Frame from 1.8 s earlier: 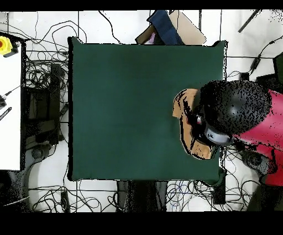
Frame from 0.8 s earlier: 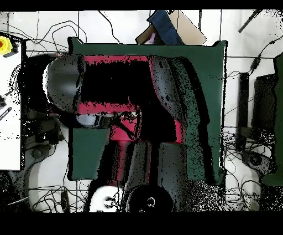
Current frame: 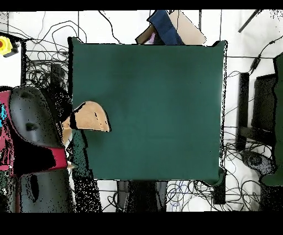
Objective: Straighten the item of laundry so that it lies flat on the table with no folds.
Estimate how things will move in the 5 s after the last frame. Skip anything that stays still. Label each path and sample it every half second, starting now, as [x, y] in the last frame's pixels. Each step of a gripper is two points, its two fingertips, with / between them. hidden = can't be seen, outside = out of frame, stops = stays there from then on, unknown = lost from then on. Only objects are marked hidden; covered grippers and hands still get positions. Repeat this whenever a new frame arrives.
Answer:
tan towel: [77, 130] [64, 135] [61, 132] [72, 126] [86, 123] [107, 120] [127, 121] [144, 121] [150, 120] [152, 117] [157, 114]
gripper: [55, 134]/[55, 134] [38, 141]/[38, 141] [41, 137]/[42, 137] [70, 123]/[70, 123] [107, 120]/[107, 120] [138, 123]/[138, 123] [161, 126]/[161, 126] [182, 125]/[182, 125] [193, 115]/[193, 115] [191, 104]/[191, 104] [194, 98]/[194, 98]

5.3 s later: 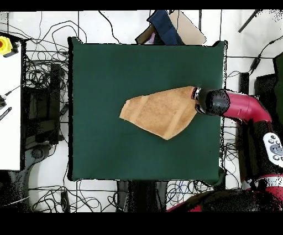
tan towel: [162, 111] [170, 108] [175, 106] [175, 106] [175, 106] [175, 106] [175, 106] [174, 104] [170, 94] [164, 90] [164, 90]
gripper: [201, 93]/[201, 93] [211, 89]/[216, 89] [214, 88]/[222, 88] [211, 88]/[221, 87] [200, 97]/[209, 96] [185, 97]/[193, 96] [173, 107]/[180, 106] [168, 107]/[175, 107] [164, 95]/[172, 95] [157, 92]/[165, 94] [151, 117]/[159, 119]

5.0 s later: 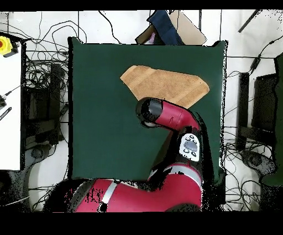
tan towel: [164, 90] [164, 90] [164, 90] [164, 90] [164, 90] [164, 90] [164, 90] [163, 90] [162, 92] [161, 103] [159, 117]
gripper: [151, 116]/[159, 118] [165, 107]/[173, 109] [181, 95]/[189, 98] [174, 97]/[182, 100] [169, 101]/[176, 103] [164, 109]/[172, 112] [156, 116]/[163, 118] [158, 116]/[158, 116] [159, 116]/[159, 116] [157, 129]/[157, 129] [157, 151]/[157, 151]

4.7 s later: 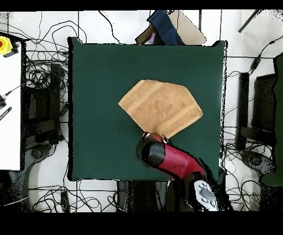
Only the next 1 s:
tan towel: [160, 109] [159, 122] [157, 129]
gripper: [156, 139]/[156, 139] [157, 156]/[157, 156] [152, 162]/[152, 162]

